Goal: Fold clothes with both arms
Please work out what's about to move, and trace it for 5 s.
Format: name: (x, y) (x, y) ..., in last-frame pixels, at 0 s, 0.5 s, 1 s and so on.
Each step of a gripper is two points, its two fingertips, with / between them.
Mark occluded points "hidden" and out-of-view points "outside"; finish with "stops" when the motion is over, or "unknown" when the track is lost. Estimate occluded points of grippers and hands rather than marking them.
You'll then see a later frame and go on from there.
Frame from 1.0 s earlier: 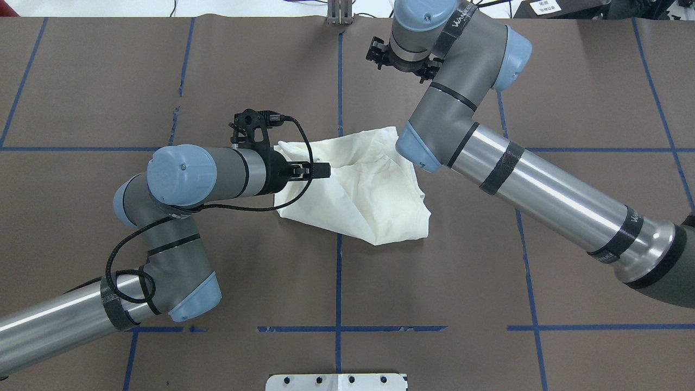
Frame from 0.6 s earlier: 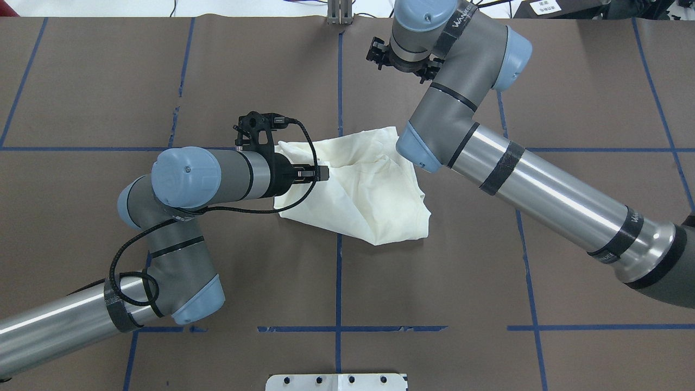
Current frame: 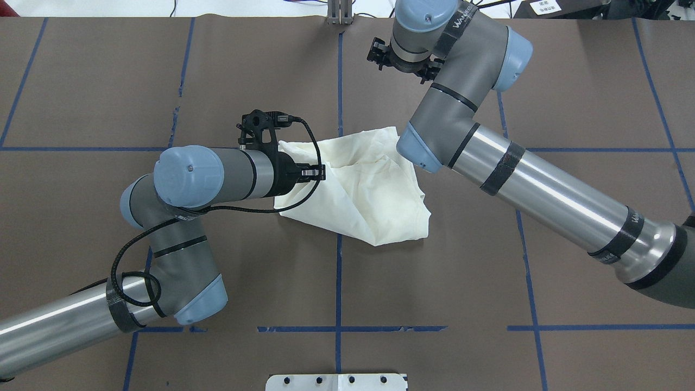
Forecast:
cream shirt: (362, 187) (351, 188) (336, 189) (327, 191) (323, 193) stops
robot's left gripper: (318, 172)/(325, 172) (297, 179)/(298, 179) (267, 193)/(268, 193) (255, 200)/(256, 200) (251, 203)/(252, 203) (250, 202)/(255, 202) (236, 188)/(268, 187) (260, 194)/(294, 189) (250, 211)/(284, 208) (252, 215)/(287, 213) (230, 185)/(269, 188)
robot's right gripper: (383, 67)/(421, 80) (386, 70)/(424, 82) (388, 71)/(426, 83) (389, 71)/(426, 83) (389, 72)/(426, 84) (388, 74)/(425, 86) (390, 77)/(427, 90) (392, 79)/(429, 91) (393, 79)/(430, 91) (393, 80)/(430, 92) (414, 83)/(454, 91)

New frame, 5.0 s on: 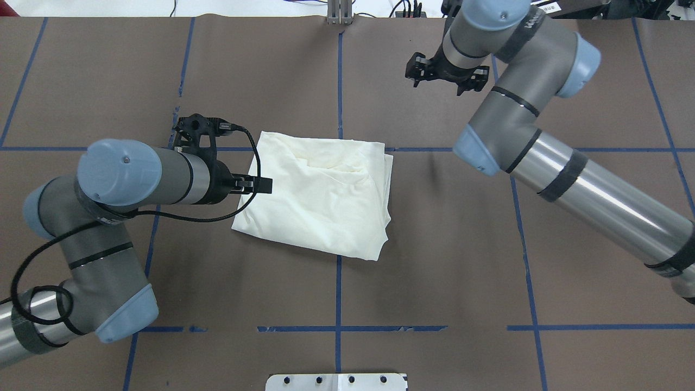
robot's left gripper: (229, 184)/(268, 187) (153, 138)/(200, 151) outside/(43, 103) outside outside outside outside outside outside stops
robot's right gripper: (417, 83)/(456, 91) (520, 79)/(563, 77) (662, 91)/outside outside outside outside outside outside stops

